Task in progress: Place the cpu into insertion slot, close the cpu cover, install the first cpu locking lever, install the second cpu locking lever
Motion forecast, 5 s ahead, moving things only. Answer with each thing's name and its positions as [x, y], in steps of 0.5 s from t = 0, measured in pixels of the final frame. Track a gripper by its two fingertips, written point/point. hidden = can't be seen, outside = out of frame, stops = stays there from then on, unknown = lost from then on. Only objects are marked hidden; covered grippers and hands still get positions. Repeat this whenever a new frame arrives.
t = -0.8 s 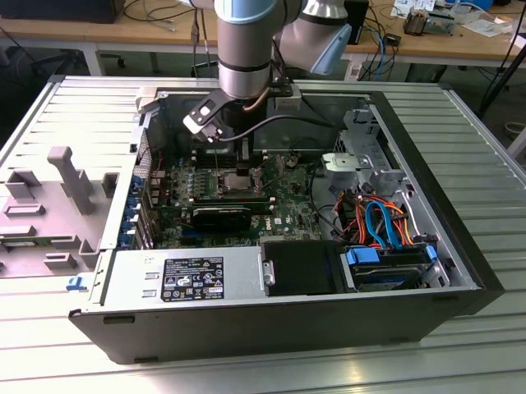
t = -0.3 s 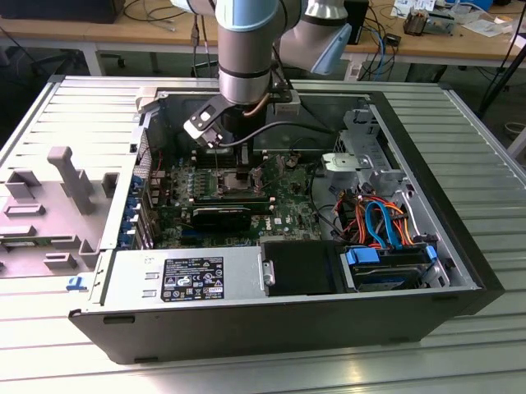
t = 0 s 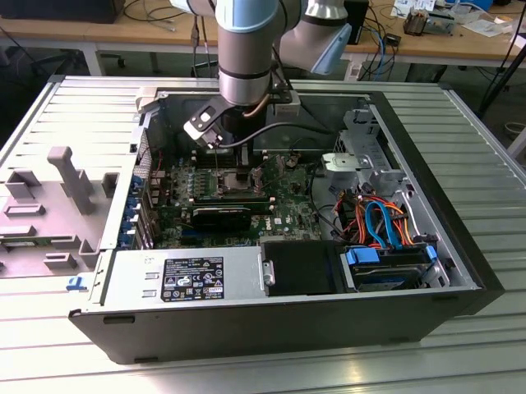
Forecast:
gripper: [242, 178]/[242, 178] [242, 180]/[242, 180] [242, 181]/[242, 181] [242, 181]/[242, 180] [242, 177]/[242, 177] [242, 173]/[242, 172] [242, 168]/[242, 168] [242, 163]/[242, 163] stops

